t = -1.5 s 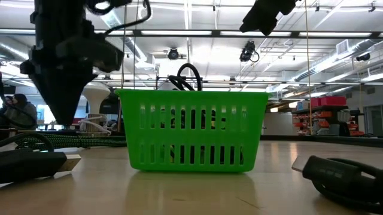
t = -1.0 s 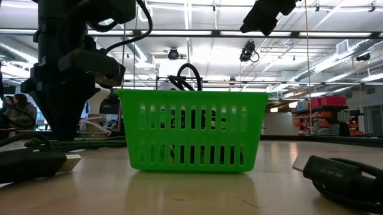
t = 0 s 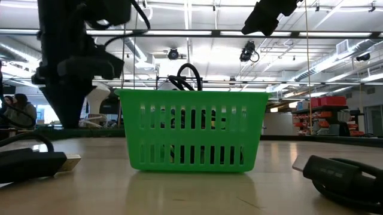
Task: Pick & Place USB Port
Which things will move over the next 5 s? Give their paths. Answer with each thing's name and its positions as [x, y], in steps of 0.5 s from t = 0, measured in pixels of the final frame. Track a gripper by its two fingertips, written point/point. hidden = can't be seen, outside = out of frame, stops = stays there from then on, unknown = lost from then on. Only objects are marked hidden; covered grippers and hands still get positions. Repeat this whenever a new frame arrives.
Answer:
green braided cable: [79, 133] [120, 119] [160, 105] [178, 110] [178, 116] [178, 118] [178, 120] stops
robot's left gripper: [73, 133]/[73, 133] [139, 75]/[139, 75] [177, 83]/[177, 83] [183, 112]/[184, 112] [179, 119]/[180, 119] [181, 117]/[184, 116] [186, 109]/[190, 108] [188, 112]/[191, 110] [188, 98]/[190, 97] [179, 104]/[182, 103] [87, 109]/[86, 108]
robot's right gripper: [247, 26]/[244, 33] [245, 24]/[242, 31] [244, 24]/[242, 31] [246, 27]/[243, 34] [245, 26]/[242, 32] [245, 26]/[242, 32] [246, 37]/[243, 43] [241, 40]/[239, 45] [241, 40]/[239, 45] [241, 40]/[239, 45] [245, 45]/[243, 49]

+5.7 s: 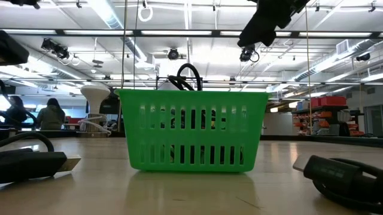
green braided cable: hidden hidden hidden hidden [95, 92] [165, 77] [181, 94] [181, 105] [181, 114] [181, 119] [181, 120]
robot's left gripper: outside outside outside outside [130, 78]/[131, 78] [186, 67]/[188, 66] [192, 93]/[194, 92] [191, 100]/[192, 99] [190, 112]/[191, 111] [194, 110]/[196, 108] [192, 111]/[197, 108]

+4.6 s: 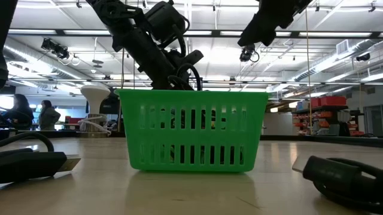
black HDMI cable: [29, 160] [29, 160] [29, 160] [29, 160] [29, 160] [29, 160] [29, 160] [30, 161] [34, 162] [40, 156] [80, 133]
robot's left gripper: [193, 110]/[197, 108] [192, 111]/[198, 108] [202, 101]/[208, 96] [209, 76]/[211, 65] outside [78, 21]/outside [2, 92]/[15, 67] outside [26, 178]/[37, 167] [13, 138]/[14, 136] [139, 24]/[139, 22]
robot's right gripper: [242, 38]/[239, 44] [240, 37]/[238, 43] [240, 37]/[238, 43] [255, 42]/[252, 49] [361, 21]/[345, 45] outside outside outside outside outside outside

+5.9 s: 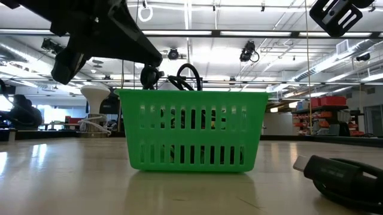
black HDMI cable: [153, 93] [159, 108] [166, 124] [164, 110] [168, 87] [172, 106] [174, 115] stops
robot's left gripper: [157, 60]/[158, 59] [166, 84]/[167, 82] [173, 88]/[180, 80] [173, 75]/[185, 59] [175, 54]/[185, 36] [172, 78]/[184, 63] [177, 91]/[191, 75] [169, 77]/[178, 66] [133, 65]/[137, 55] [125, 49]/[128, 38] [120, 37]/[123, 25]
robot's right gripper: outside outside outside outside outside outside outside outside outside/[375, 35] outside outside

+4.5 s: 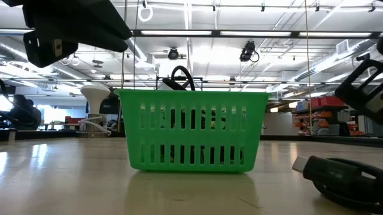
black HDMI cable: [346, 182] [346, 182] [346, 182] [346, 182] [346, 182] [342, 181] [338, 180] [316, 160] [267, 113] [218, 66] [203, 37]
robot's left gripper: [125, 49]/[128, 38] [120, 37]/[123, 25] [121, 35]/[124, 23] [122, 35]/[124, 23] [122, 35]/[124, 24] [122, 36]/[124, 24] [122, 36]/[124, 24] [122, 36]/[124, 24] [122, 35]/[124, 23] [122, 35]/[124, 23] [121, 42]/[124, 31]
robot's right gripper: outside outside outside outside outside [321, 175]/[309, 203] outside outside [203, 42]/[203, 42] [189, 71]/[189, 71] [197, 20]/[197, 20]

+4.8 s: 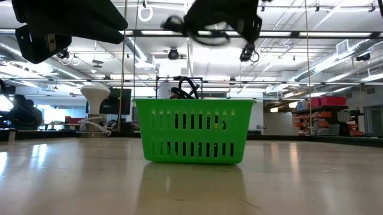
black HDMI cable: [197, 30] [210, 46] [214, 63] [222, 90] [225, 96] [226, 97] [222, 95] [219, 94] [218, 91] stops
robot's left gripper: [121, 39]/[124, 27] [121, 43]/[123, 31] [121, 43]/[123, 31] [121, 43]/[123, 31] [121, 43]/[123, 31] [121, 43]/[123, 31] [121, 43]/[124, 32] [121, 43]/[124, 32] [126, 45]/[125, 40] [124, 27]/[126, 24] [106, 59]/[108, 57]
robot's right gripper: [186, 31]/[186, 31] [205, 31]/[205, 31] [205, 50]/[205, 50] [205, 54]/[209, 60] [212, 69]/[216, 75] [232, 88]/[233, 93] [201, 93]/[206, 99] [196, 48]/[198, 57] outside outside [314, 9]/[308, 17]

